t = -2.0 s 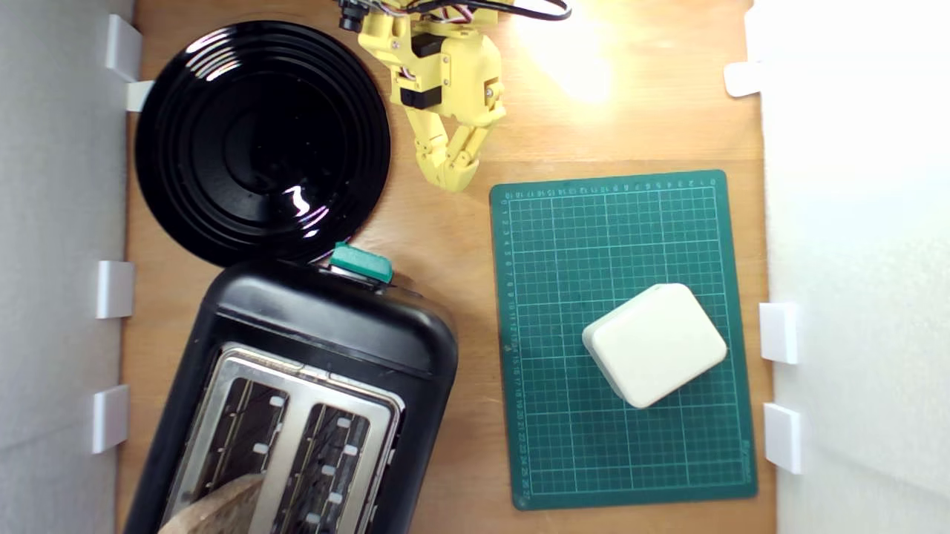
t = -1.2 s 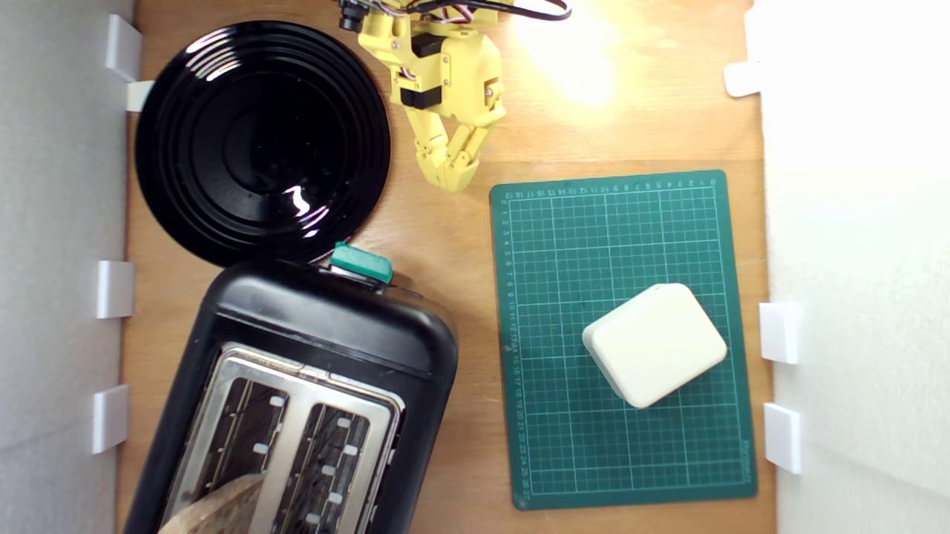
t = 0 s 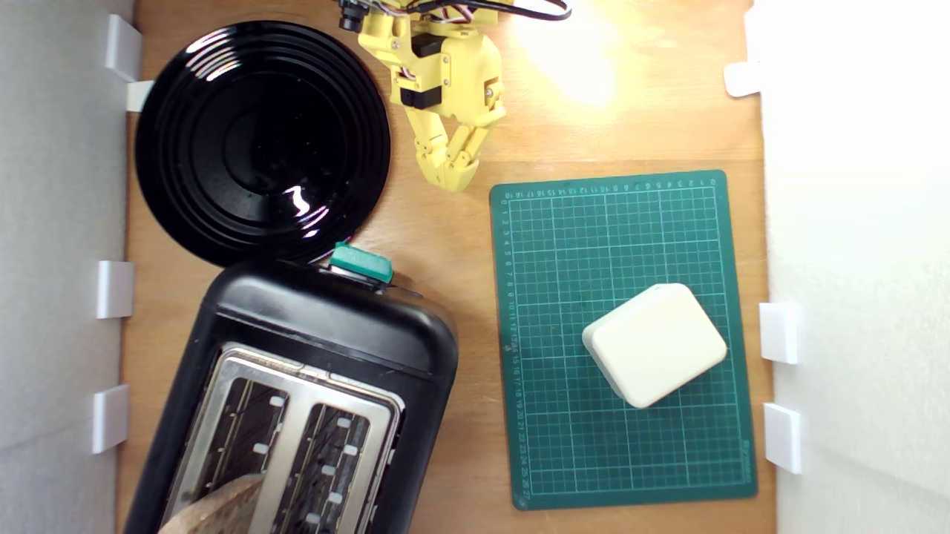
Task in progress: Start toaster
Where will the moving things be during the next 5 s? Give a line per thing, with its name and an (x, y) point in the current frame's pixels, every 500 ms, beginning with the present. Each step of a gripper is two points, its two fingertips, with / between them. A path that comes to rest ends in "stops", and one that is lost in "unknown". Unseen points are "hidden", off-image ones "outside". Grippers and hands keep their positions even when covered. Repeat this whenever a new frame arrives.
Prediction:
yellow robot gripper: (441, 185)/(450, 188) (440, 185)/(449, 188) (439, 185)/(448, 188) (427, 184)/(436, 187) (404, 181)/(414, 184) (363, 216)/(374, 219) (358, 257)/(370, 260) (366, 265)/(378, 269) (362, 268)/(374, 272) (347, 271)/(359, 274) (350, 273)/(362, 276)

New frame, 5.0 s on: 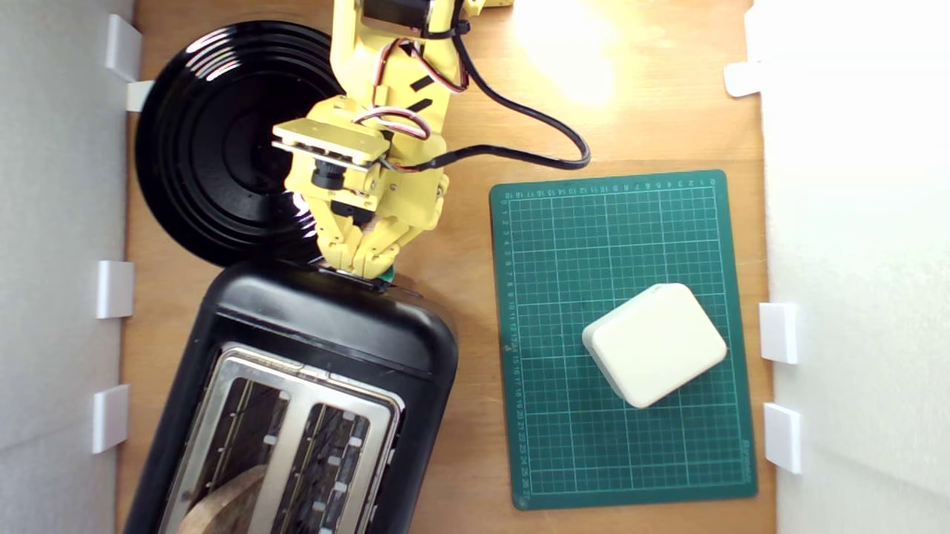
yellow robot gripper: (350, 273)/(362, 276) (355, 273)/(365, 276) (359, 273)/(370, 276) (361, 274)/(371, 277) (362, 274)/(373, 277) (363, 276)/(374, 279) (364, 276)/(374, 279) (373, 280)/(383, 283) stops

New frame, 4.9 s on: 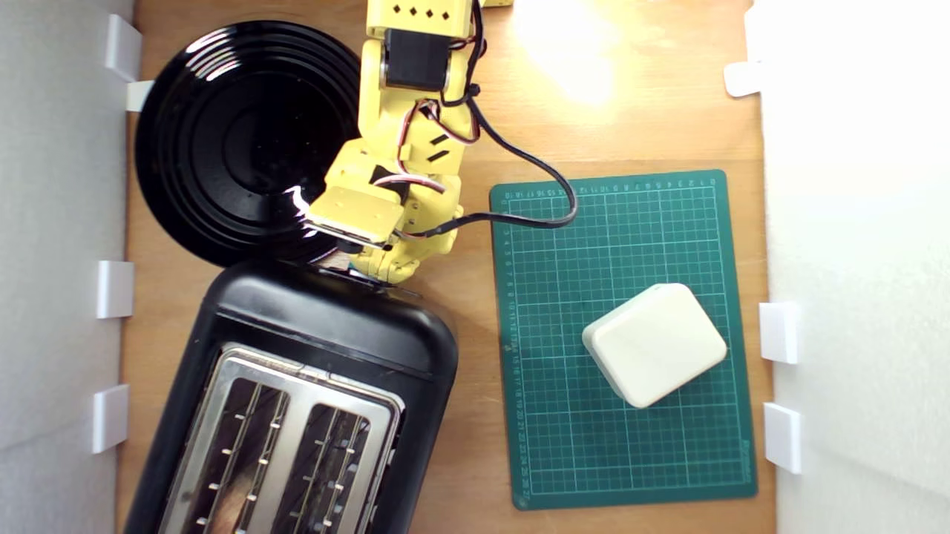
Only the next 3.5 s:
yellow robot gripper: (374, 277)/(384, 280) (383, 260)/(393, 263) (414, 227)/(426, 231) (457, 162)/(468, 165) (454, 170)/(463, 173) (450, 177)/(459, 179) stops

